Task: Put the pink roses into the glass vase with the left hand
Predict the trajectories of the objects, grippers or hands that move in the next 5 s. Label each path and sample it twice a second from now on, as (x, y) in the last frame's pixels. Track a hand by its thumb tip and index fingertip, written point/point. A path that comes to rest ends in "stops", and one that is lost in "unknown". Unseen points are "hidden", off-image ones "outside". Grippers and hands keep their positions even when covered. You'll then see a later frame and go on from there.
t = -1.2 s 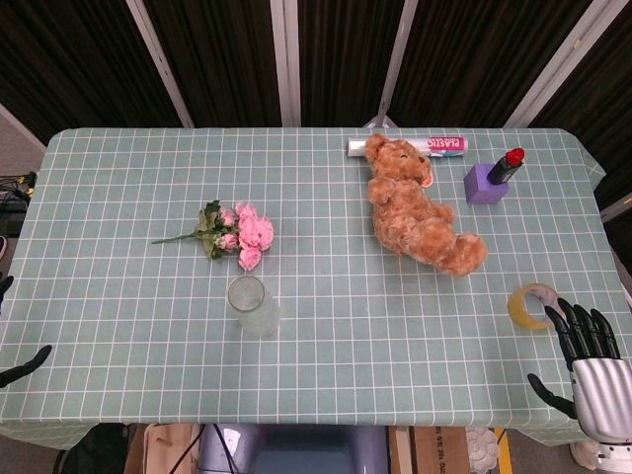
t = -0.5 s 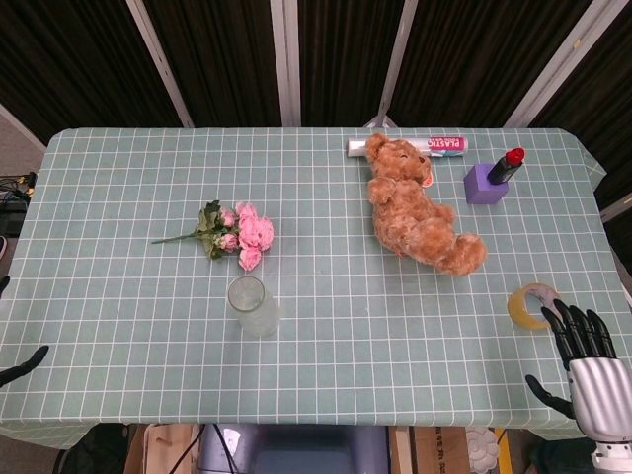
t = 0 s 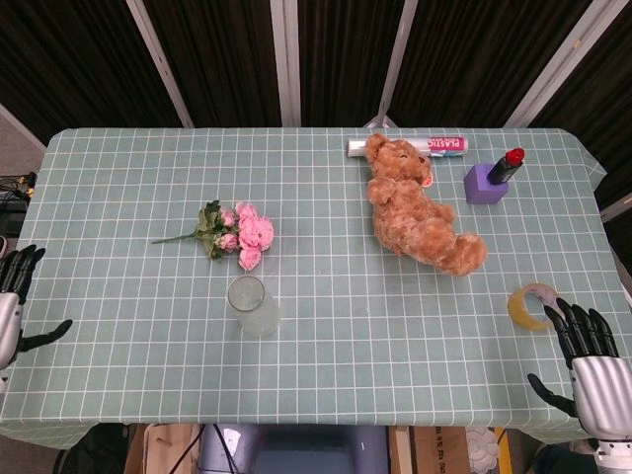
pink rose bouquet: (229, 234) (229, 234) (229, 234) (229, 234) (229, 234) (230, 236) (226, 239) (210, 228) (180, 198) (171, 214) (210, 235)
left robot hand: (71, 322)/(44, 250) (128, 269)/(124, 198) (182, 255)/(183, 190) (207, 254)/(210, 194) (233, 260)/(238, 202) (235, 258)/(242, 208) (232, 252)/(239, 216) (212, 242)/(220, 206) (173, 215)/(180, 172) (163, 240)/(172, 187) (202, 261)/(213, 209)
right robot hand: (529, 375)/(545, 306) (533, 371)/(550, 304) (537, 366)/(555, 299) (538, 364)/(556, 297) (537, 364)/(555, 297) (536, 365)/(553, 298) (536, 366)/(553, 298) (536, 367)/(553, 300) (532, 368)/(549, 301) (535, 369)/(554, 301) (539, 369)/(560, 301)

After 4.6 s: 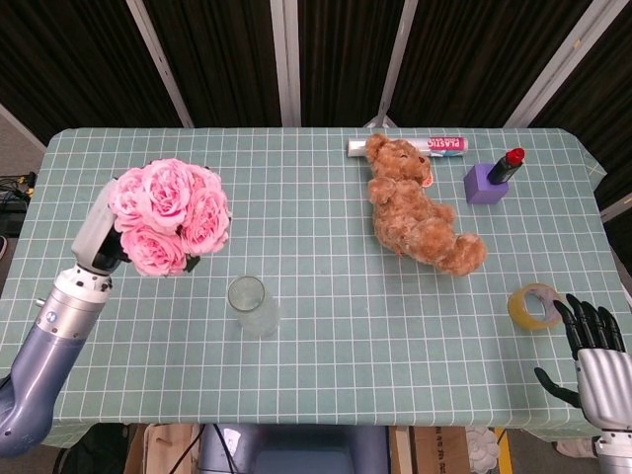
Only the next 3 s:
pink rose bouquet: (171, 219) (219, 239) (240, 259) (237, 275) (246, 290) stops
left robot hand: (163, 247)/(173, 193) (211, 265)/(223, 213) (231, 282)/(244, 232) (227, 298)/(248, 241) (216, 318)/(258, 242) (204, 307)/(220, 222) (105, 313)/(98, 239)

